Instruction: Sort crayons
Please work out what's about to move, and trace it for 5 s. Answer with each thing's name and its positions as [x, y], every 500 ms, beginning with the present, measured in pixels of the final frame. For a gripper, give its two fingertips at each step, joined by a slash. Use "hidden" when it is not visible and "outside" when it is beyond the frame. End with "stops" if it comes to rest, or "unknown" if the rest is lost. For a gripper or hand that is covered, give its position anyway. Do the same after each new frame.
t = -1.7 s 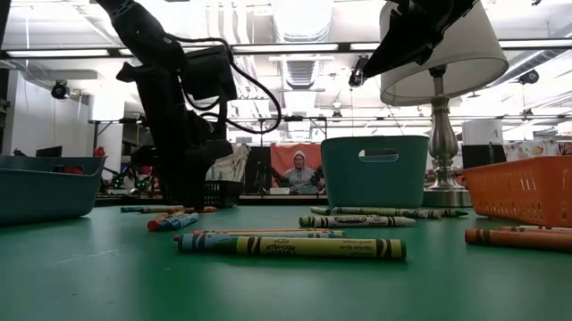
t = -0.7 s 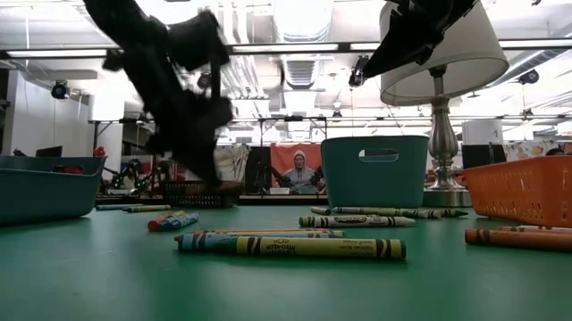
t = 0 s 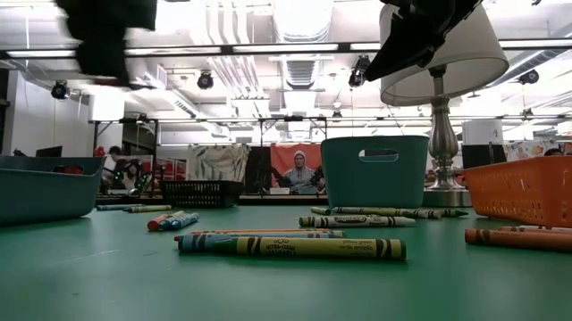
green crayon: [147, 209] [147, 209] [147, 209] [147, 209] [147, 209] [147, 209] [147, 209] [144, 209] [161, 196] [274, 58] [299, 42]
robot's left gripper: [124, 88]/[124, 88] outside [9, 118]/[11, 117] [131, 85]/[135, 83] [165, 142]/[170, 142] [159, 182]/[167, 185] [164, 201]/[171, 206] [166, 207]/[169, 210] [187, 189]/[187, 189] [279, 31]/[278, 31] [297, 18]/[297, 18]
robot's right gripper: [367, 78]/[367, 79] [366, 77]/[366, 78] [366, 77]/[366, 78] [366, 77]/[366, 78] [366, 77]/[366, 78] [369, 88]/[369, 88] [371, 91]/[371, 92] [371, 91]/[371, 92] [371, 91]/[371, 92] [349, 73]/[349, 75] [327, 31]/[329, 40]

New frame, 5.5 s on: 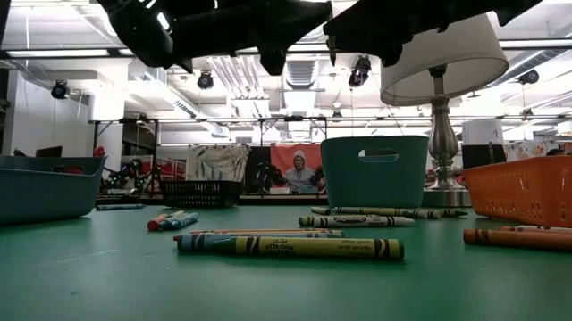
robot's left gripper: [327, 9]/[327, 9] [328, 14]/[328, 7] [301, 7]/outside [275, 22]/[275, 10] [254, 76]/[257, 69] [168, 124]/[172, 124] [133, 151]/[137, 152] [128, 175]/[136, 176] [123, 201]/[133, 205] [124, 208]/[134, 213] [129, 211]/[133, 213]
robot's right gripper: [323, 33]/[326, 44] [326, 42]/[326, 43] [453, 116]/[453, 116] [545, 140]/[545, 142] [527, 134]/[527, 142] [480, 118]/[478, 128] [471, 120]/[468, 129] [470, 120]/[466, 128] [465, 121]/[462, 128] [461, 119]/[459, 127] [458, 118]/[456, 126]

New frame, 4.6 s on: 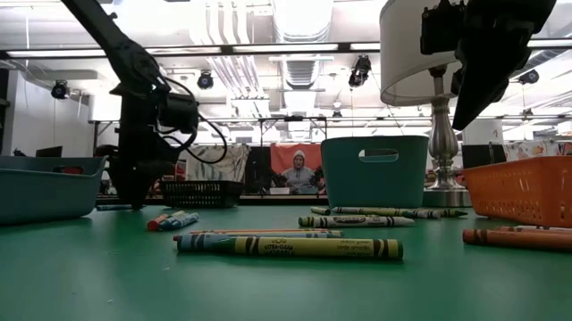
blue crayon: [121, 207] [123, 207] [118, 197] [154, 155] [176, 164] [198, 172] hidden hidden hidden hidden hidden
robot's left gripper: [124, 208]/[134, 213] [130, 211]/[133, 213] [127, 197]/[127, 197] [165, 153]/[165, 153] [211, 156]/[211, 156] [210, 172]/[210, 172] [218, 168]/[218, 168] [247, 107]/[247, 104] [244, 33]/[244, 29] outside outside
robot's right gripper: [460, 119]/[457, 127] [458, 118]/[456, 126] [458, 119]/[456, 126] [457, 119]/[455, 126] [455, 119]/[453, 126] [455, 119]/[453, 126] [450, 119]/[451, 126] [421, 84]/[425, 99] [404, 85]/[408, 101] [393, 107]/[395, 121] [388, 163]/[383, 167]

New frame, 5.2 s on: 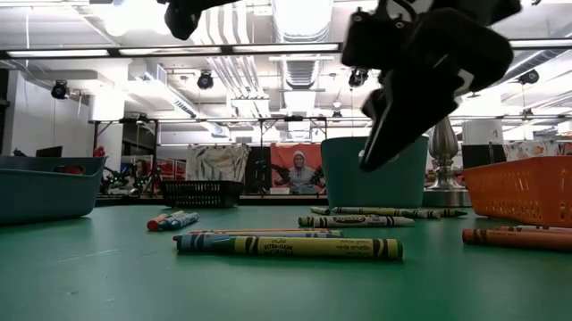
white crayon: [366, 221] [366, 221] [366, 221] [366, 221] [366, 221] [342, 165] [331, 109] [370, 124] hidden hidden hidden
robot's left gripper: outside outside outside outside outside outside outside [246, 10]/[247, 9] [244, 35]/[245, 34] [243, 39]/[244, 39] [243, 43]/[244, 41]
robot's right gripper: [371, 166]/[365, 169] [370, 194]/[361, 191] [391, 214]/[381, 209] [396, 239]/[387, 231] [398, 242]/[398, 241] [369, 160]/[369, 160] [323, 101]/[323, 101] [384, 134]/[384, 134] [381, 139]/[381, 139] [377, 143]/[376, 140] [371, 124]/[371, 122]

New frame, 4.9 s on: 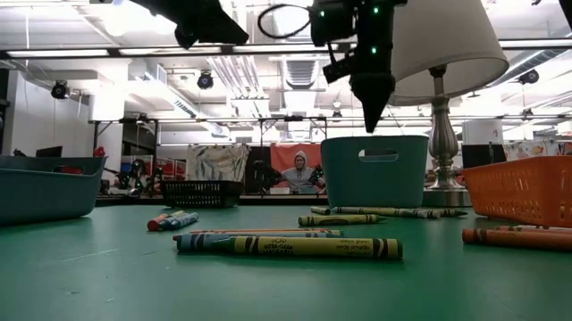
yellow-green crayon: [343, 220] [343, 220] [343, 220] [343, 220] [343, 220] [343, 220] [343, 220] [343, 220] [341, 219] [316, 71] hidden
robot's left gripper: [244, 40]/[245, 38] [234, 54]/[235, 51] [227, 73]/[229, 69] [196, 87]/[194, 84] [235, 119]/[229, 117] [298, 146]/[296, 147] [337, 183]/[342, 187] [332, 213]/[337, 218] [325, 219]/[325, 219] [320, 73]/[320, 73] outside
robot's right gripper: [370, 130]/[370, 127] [380, 88]/[380, 90] [422, 46]/[416, 54] [466, 52]/[455, 61] [487, 39]/[473, 49] [491, 47]/[476, 57] [467, 38]/[454, 49] [460, 54]/[448, 65] [452, 55]/[440, 66] [398, 34]/[387, 45] outside

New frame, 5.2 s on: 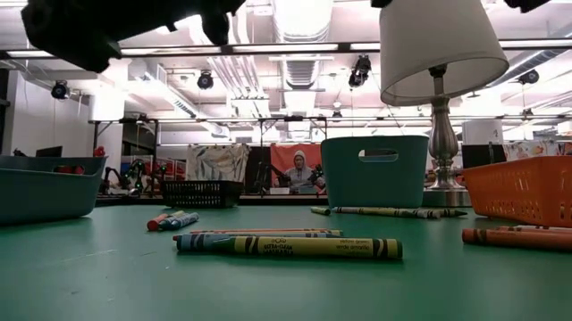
yellow-green crayon: hidden hidden hidden hidden [441, 62] [541, 100] [567, 136] hidden hidden hidden hidden
robot's left gripper: outside outside outside outside outside outside outside outside [209, 3]/outside [215, 25]/[214, 19] [223, 63]/[225, 53]
robot's right gripper: outside outside outside outside [421, 69]/[421, 70] [519, 116]/[520, 117] [540, 148]/[541, 148] [544, 162]/[547, 162] [515, 158]/[540, 159] [446, 111]/[458, 115] [402, 89]/[407, 93]

